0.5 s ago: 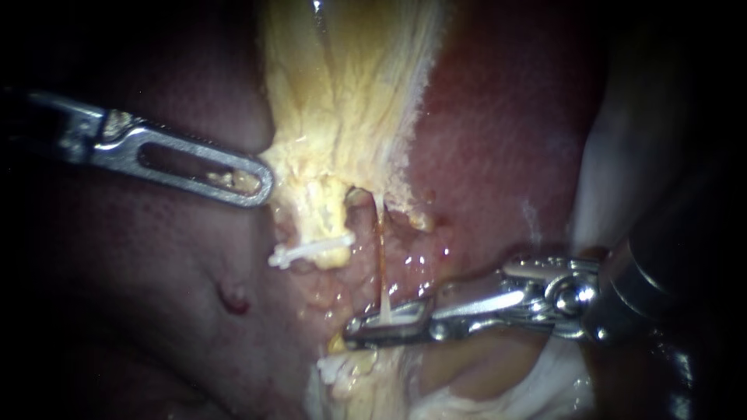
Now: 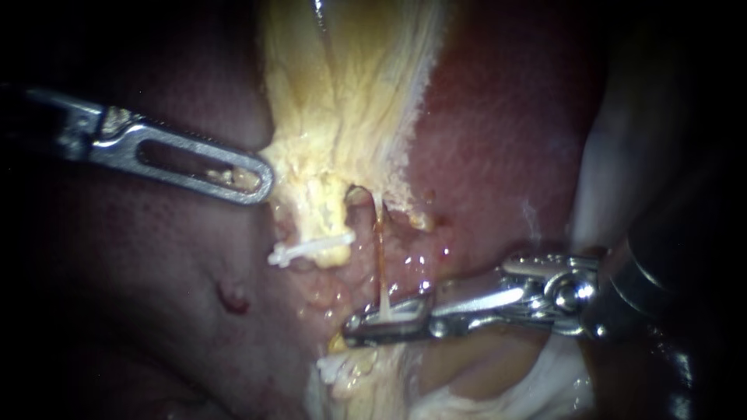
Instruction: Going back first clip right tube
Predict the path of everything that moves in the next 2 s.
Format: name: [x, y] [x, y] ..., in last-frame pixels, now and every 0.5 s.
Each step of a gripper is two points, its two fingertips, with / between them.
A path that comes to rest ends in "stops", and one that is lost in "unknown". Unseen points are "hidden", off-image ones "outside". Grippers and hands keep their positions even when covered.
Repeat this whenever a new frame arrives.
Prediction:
white surgical clip: [389, 314] [387, 305] [384, 300] stops
left gripper: [272, 182]/[268, 188] [272, 182]/[268, 188] [270, 182]/[267, 188] [274, 184]/[270, 190] [286, 189]/[282, 195]
right gripper: [353, 321]/[347, 338] [367, 290]/[350, 338] [401, 247]/[389, 310] [444, 215]/[448, 287] [455, 205]/[460, 279]

